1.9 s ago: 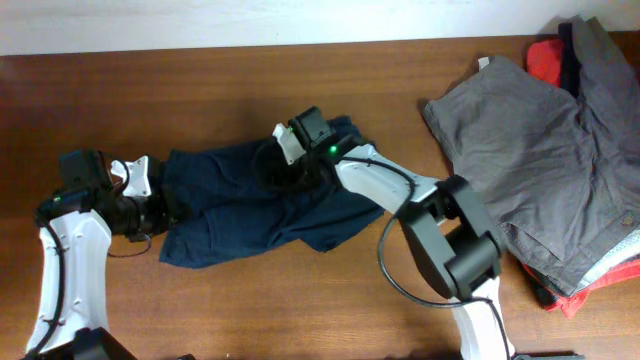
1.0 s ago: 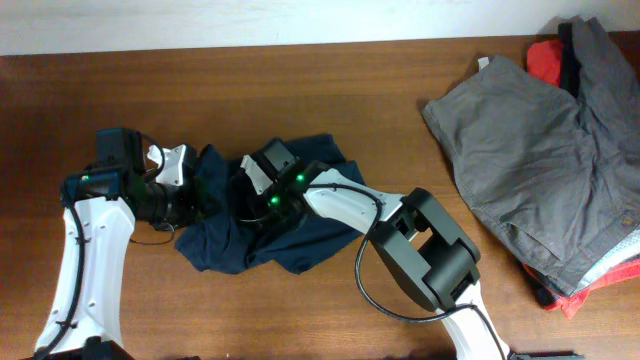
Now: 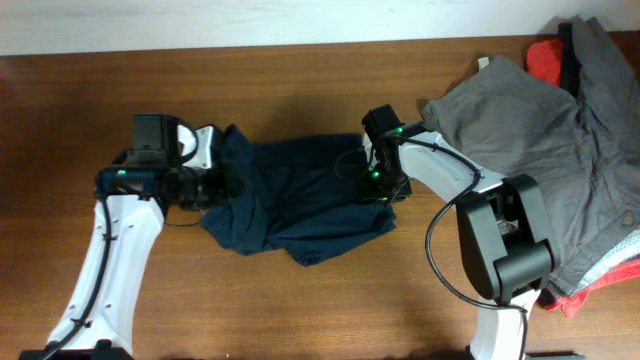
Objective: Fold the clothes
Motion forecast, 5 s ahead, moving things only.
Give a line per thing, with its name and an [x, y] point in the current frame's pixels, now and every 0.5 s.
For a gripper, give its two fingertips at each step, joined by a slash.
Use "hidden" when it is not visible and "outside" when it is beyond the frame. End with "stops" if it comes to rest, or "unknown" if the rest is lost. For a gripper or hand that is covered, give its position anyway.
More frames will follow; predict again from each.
navy blue garment: [298, 195] [308, 198] [309, 203] [308, 206] [310, 208] [317, 208] [322, 208] [322, 211] [321, 218] stops
robot's left gripper: [239, 187]/[240, 187] [280, 184]/[281, 184] [299, 189]/[300, 189] [300, 188]/[300, 187] [305, 185]/[330, 180] [270, 158]/[295, 152] [260, 160]/[284, 155] [275, 165]/[295, 163] [273, 207]/[287, 206] [273, 235]/[281, 233] [257, 163]/[298, 169]
robot's right gripper: [360, 202]/[378, 200] [344, 212]/[361, 209] [340, 216]/[357, 212] [339, 216]/[357, 213] [335, 220]/[353, 217] [370, 221]/[388, 220] [399, 159]/[422, 158] [333, 215]/[350, 211] [353, 241]/[370, 239] [382, 205]/[401, 204] [383, 207]/[402, 206]

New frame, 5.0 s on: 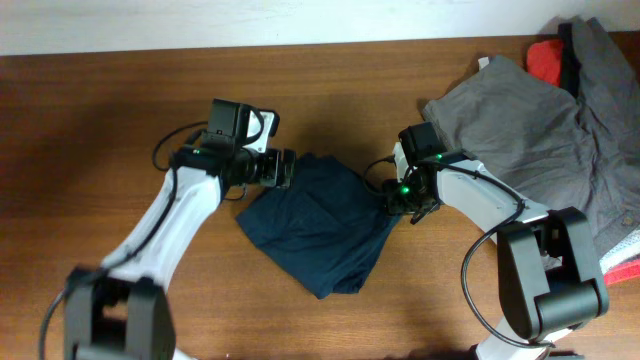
navy blue garment: [321, 222] [321, 222] [308, 221] [149, 164] [130, 163] [121, 166] [112, 170] stops
robot's left gripper: [257, 163]/[298, 169] [286, 190]/[309, 197] [284, 197]/[285, 198] [104, 156]/[106, 155] [43, 143]/[93, 127] [152, 106]/[195, 102] [166, 172]/[208, 162] [163, 183]/[206, 173] [166, 182]/[215, 175] [174, 209]/[224, 205] [139, 214]/[203, 213]
robot's right gripper: [383, 207]/[402, 206] [384, 208]/[403, 207] [400, 213]/[420, 213] [439, 170]/[462, 170] [439, 172]/[463, 172] [440, 175]/[463, 175] [440, 177]/[464, 177] [438, 178]/[466, 178] [425, 169]/[475, 170] [445, 199]/[498, 203] [475, 223]/[536, 227]

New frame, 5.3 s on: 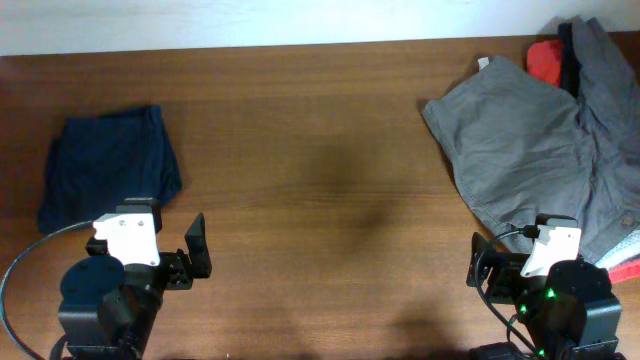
robot's left gripper: [136, 217]/[201, 216] [136, 217]/[201, 216] [137, 218]/[201, 217] [137, 218]/[201, 217] [137, 218]/[201, 217] [136, 219]/[201, 218] [159, 244]/[215, 242] [164, 228]/[219, 226] stops
robot's right gripper: [474, 235]/[534, 240] [480, 240]/[541, 243] [456, 221]/[513, 216] [444, 219]/[497, 215] stops

